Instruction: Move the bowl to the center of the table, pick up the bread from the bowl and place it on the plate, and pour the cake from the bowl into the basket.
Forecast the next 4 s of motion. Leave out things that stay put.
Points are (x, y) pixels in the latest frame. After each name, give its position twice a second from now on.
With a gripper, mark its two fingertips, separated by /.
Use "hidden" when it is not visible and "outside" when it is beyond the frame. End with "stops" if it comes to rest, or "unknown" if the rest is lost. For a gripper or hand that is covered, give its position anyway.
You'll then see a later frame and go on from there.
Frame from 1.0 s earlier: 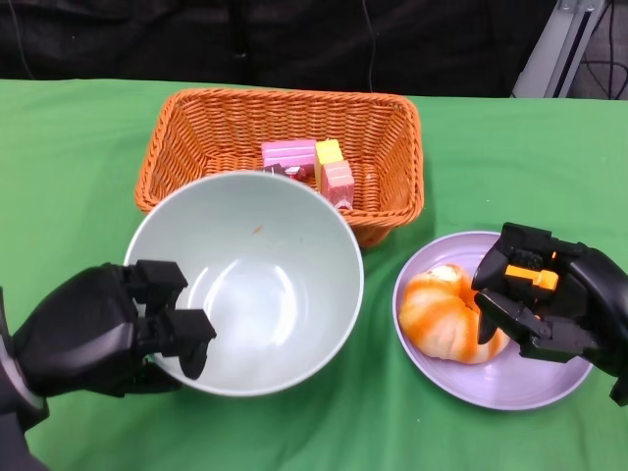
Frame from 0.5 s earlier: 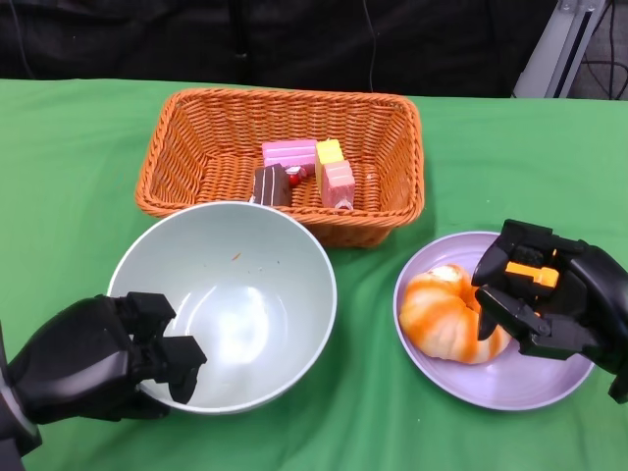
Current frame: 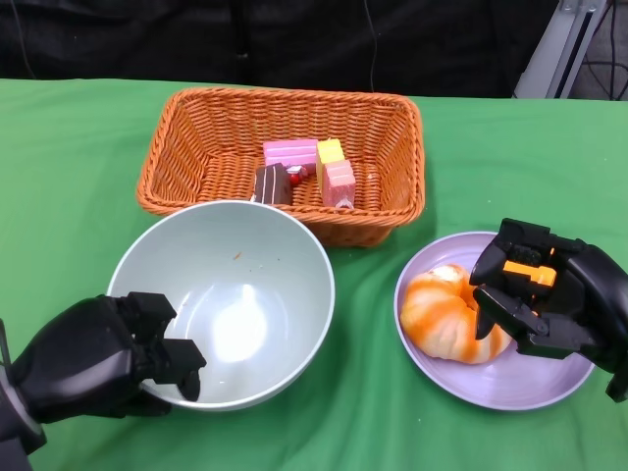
left gripper: (168, 407)/(191, 398) (177, 359)/(202, 319) (187, 310)/(213, 241) (191, 282)/(216, 219) (192, 269)/(212, 235) (193, 255)/(209, 251) (185, 257)/(199, 252) (163, 247)/(174, 240) (146, 236)/(155, 232)
right gripper: (476, 290)/(479, 338) (475, 291)/(478, 338) (473, 291)/(478, 338) (477, 284)/(479, 330) (485, 270)/(480, 318) (493, 257)/(482, 306) (502, 254)/(491, 301) (524, 243)/(508, 291) (540, 235)/(522, 285)

